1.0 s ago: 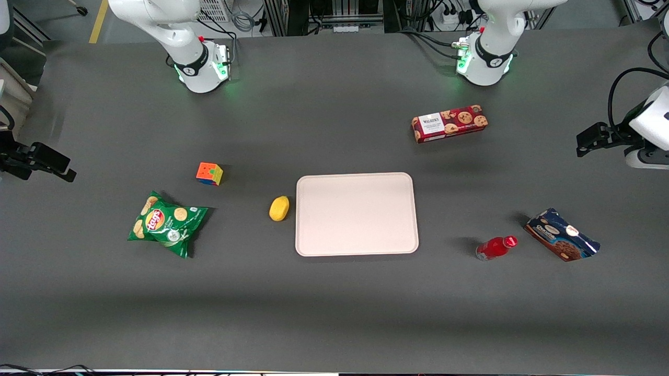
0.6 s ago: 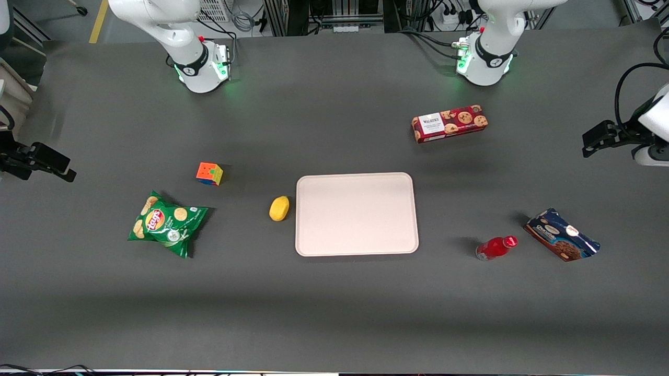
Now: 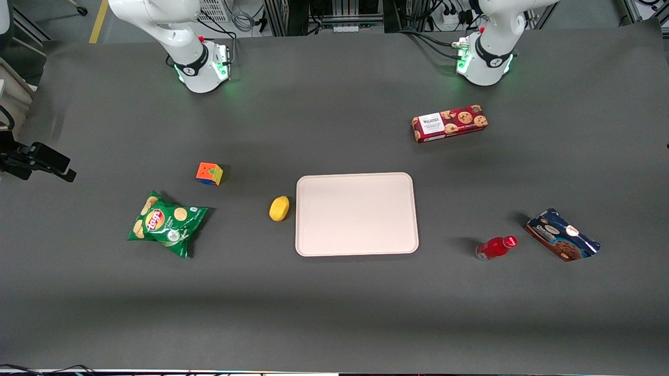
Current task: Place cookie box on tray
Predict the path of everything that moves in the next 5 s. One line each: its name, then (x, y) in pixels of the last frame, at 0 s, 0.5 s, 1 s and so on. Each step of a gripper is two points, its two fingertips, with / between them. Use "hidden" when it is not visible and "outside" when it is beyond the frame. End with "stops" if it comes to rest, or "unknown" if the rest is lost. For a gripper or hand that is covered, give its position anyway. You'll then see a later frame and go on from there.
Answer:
blue cookie box: (561, 235) (561, 235) (561, 235) (567, 232) (582, 225) (569, 191) (489, 160) (414, 192) (406, 209) stops
right black gripper: outside (622, 211)/(619, 205) (568, 249)/(571, 239) (567, 244)/(573, 233) (585, 236)/(591, 226) (578, 199)/(581, 187) (491, 165)/(499, 157) (407, 194)/(420, 192) (398, 210)/(413, 208) (395, 211)/(415, 209) (422, 204)/(435, 198)

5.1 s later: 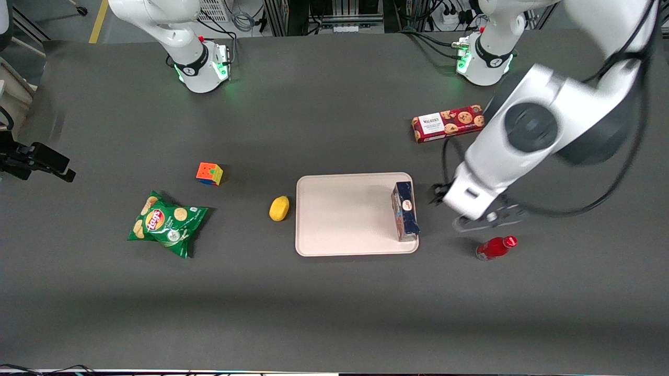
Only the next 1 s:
right black gripper: (430, 202)/(440, 195) (587, 119)/(587, 112) (600, 138)/(599, 131)

